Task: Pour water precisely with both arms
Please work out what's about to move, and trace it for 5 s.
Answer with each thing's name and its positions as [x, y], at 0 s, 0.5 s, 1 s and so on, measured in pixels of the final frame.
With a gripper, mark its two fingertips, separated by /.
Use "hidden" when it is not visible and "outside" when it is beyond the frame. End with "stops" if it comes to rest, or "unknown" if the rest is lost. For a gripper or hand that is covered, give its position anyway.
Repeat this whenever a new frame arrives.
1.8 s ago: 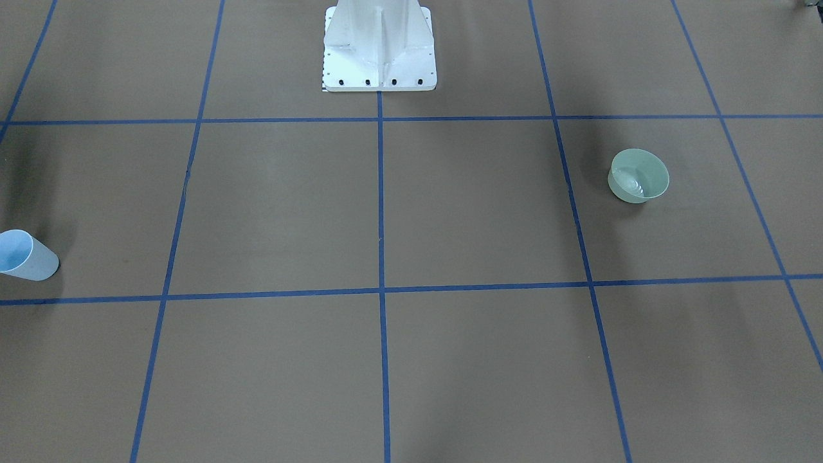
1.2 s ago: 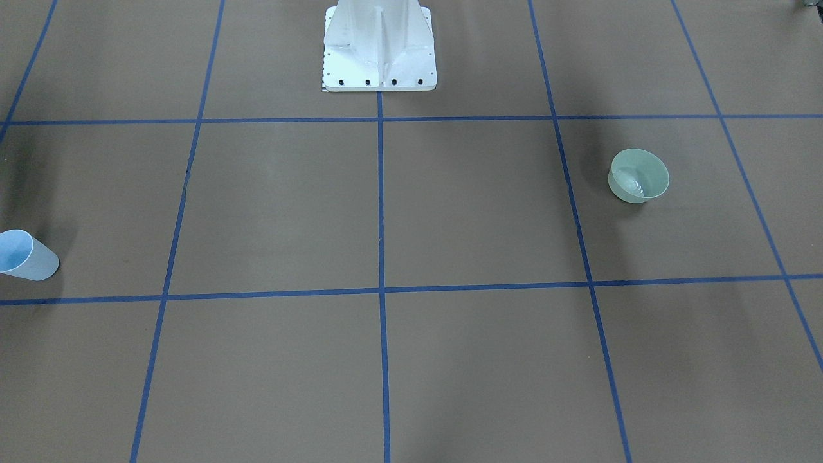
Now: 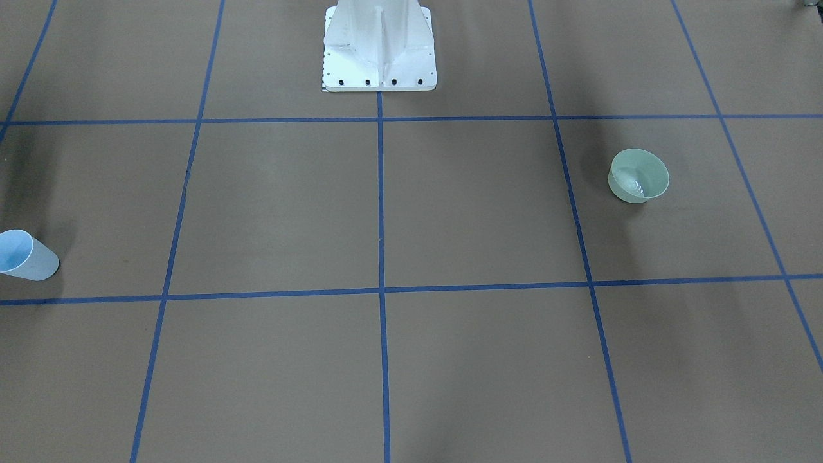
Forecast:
pale green bowl: [639, 176] [639, 176] [639, 176] [639, 176] [639, 176] [639, 176] [629, 170] [614, 170] [591, 182] [544, 191] [481, 198]
robot's left gripper: outside/[804, 170] [762, 183]/[721, 177] [709, 181]/[671, 173] [689, 177]/[655, 169] [683, 180]/[651, 173] [674, 180]/[652, 175] [659, 180]/[658, 179] [636, 171]/[635, 171] [612, 183]/[612, 183] [573, 194]/[573, 194] [488, 195]/[487, 195]

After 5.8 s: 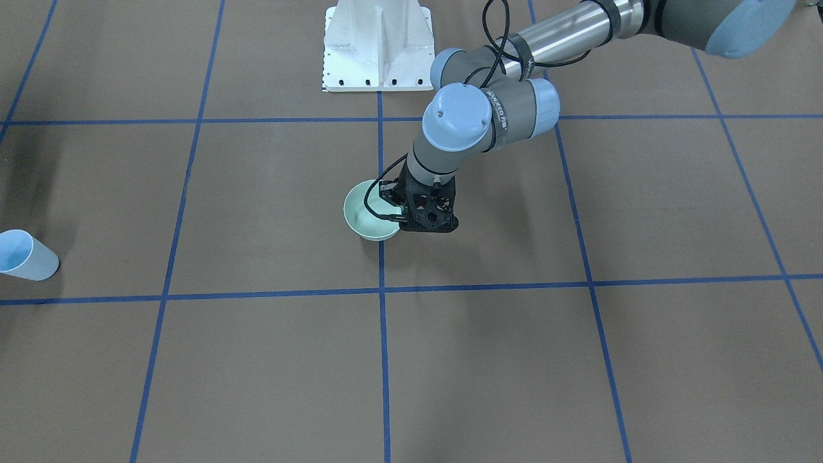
robot's left gripper: [406, 210]/[405, 210] [403, 210]/[402, 210] [411, 212]/[395, 210] [421, 209]/[381, 205] [434, 211]/[390, 209] [451, 209]/[407, 206] [452, 208]/[408, 205] [450, 207]/[406, 204] stops
robot's right gripper: outside outside outside outside outside outside outside outside [8, 217]/outside [16, 223]/outside [29, 225]/outside

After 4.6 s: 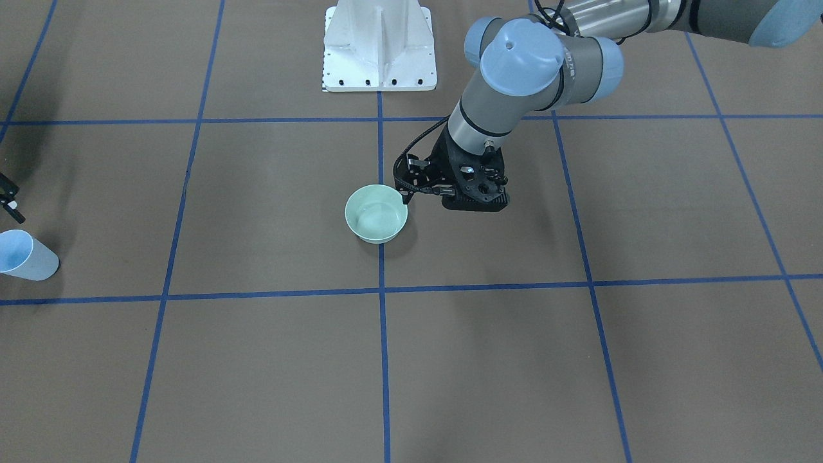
light blue cup: [26, 256] [26, 256] [26, 256] [26, 256] [26, 256] [32, 258] [51, 266] [71, 274] [182, 254] [283, 204] [325, 175]
robot's left gripper: [451, 202]/[406, 199] [451, 202]/[406, 199] [450, 200]/[405, 197] [450, 199]/[404, 194] [450, 198]/[404, 193] [451, 195]/[405, 191] [451, 193]/[405, 189] [455, 196]/[409, 192] [484, 209]/[438, 207] [522, 222]/[478, 221] [544, 223]/[500, 223]
robot's right gripper: [18, 224]/outside [31, 225]/outside [37, 229]/outside [37, 236]/outside [43, 242]/outside [49, 248]/outside [48, 252]/[9, 271] [84, 266]/[44, 287] [193, 266]/[154, 288] [316, 195]/[283, 212] [339, 172]/[310, 187]

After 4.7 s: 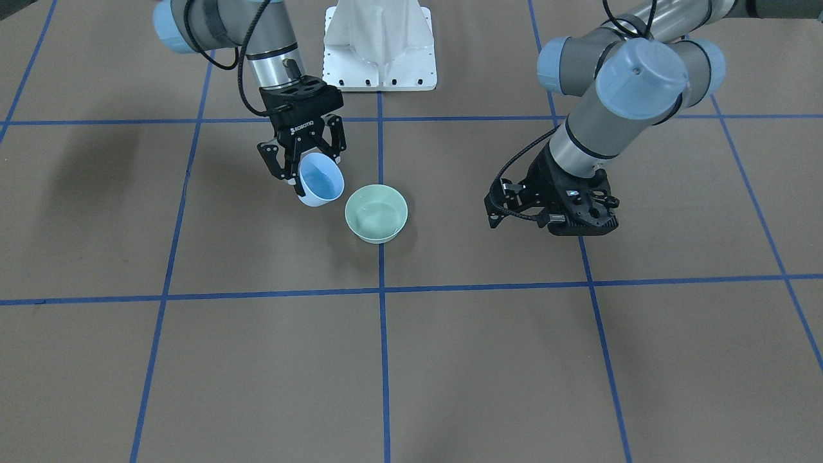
light blue cup: [319, 180] [330, 172] [338, 167] [340, 171] [342, 176] [341, 181] [339, 186] [337, 189] stops
robot's right gripper: [333, 181]/[303, 196] [343, 169]/[316, 183] [348, 169]/[325, 183] [349, 172]/[328, 186] [349, 173]/[332, 188] [347, 179]/[333, 194] [344, 184]/[331, 199] [343, 187]/[332, 202] stops

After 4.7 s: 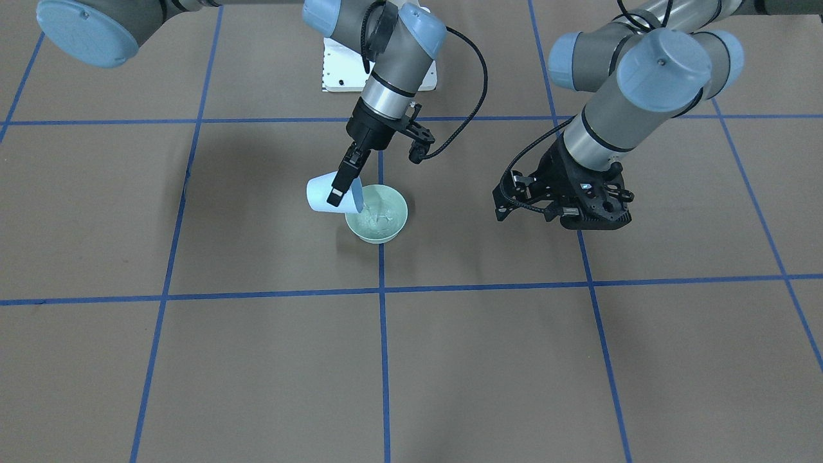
light blue cup: [334, 193] [335, 193] [331, 194] [263, 203] [195, 213] [128, 223] [89, 226] [50, 229] [32, 231] stops
robot's right gripper: [340, 190]/[331, 205] [345, 191]/[335, 205] [341, 189]/[326, 202] [307, 193]/[281, 207] [242, 212]/[209, 229] [154, 222]/[115, 240] [96, 223]/[57, 242] [58, 226]/[21, 244] [48, 230]/[12, 248] [47, 232]/[8, 250] [49, 227]/outside

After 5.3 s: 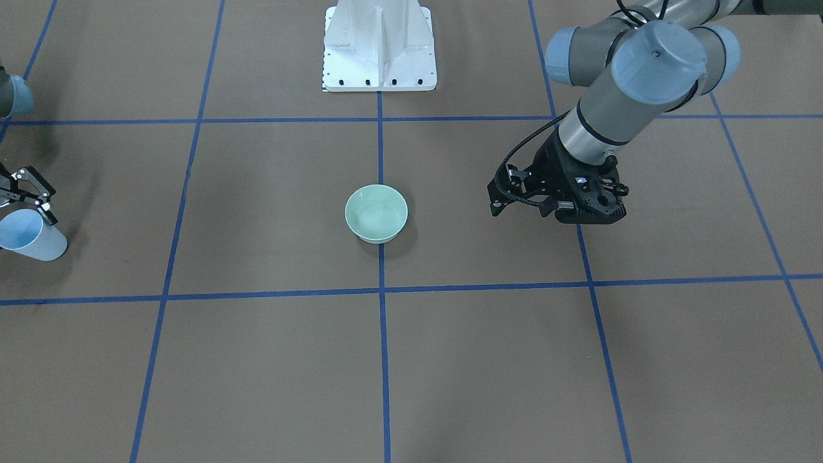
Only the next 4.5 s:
pale green bowl: [375, 213] [375, 213] [375, 213] [375, 213] [375, 213] [375, 213] [375, 213] [378, 214] [411, 221] [444, 229]
robot's left gripper: [539, 213]/[494, 211] [523, 206]/[479, 206] [478, 189]/[435, 187] [444, 178]/[403, 176] [429, 188]/[389, 186] [431, 196]/[392, 196] [423, 208]/[386, 209] [410, 215]/[400, 215] [406, 215]/[405, 215] [468, 225]/[467, 225]
robot's right gripper: [50, 226]/outside [50, 222]/outside [42, 218]/outside [5, 219]/outside outside outside outside outside outside outside

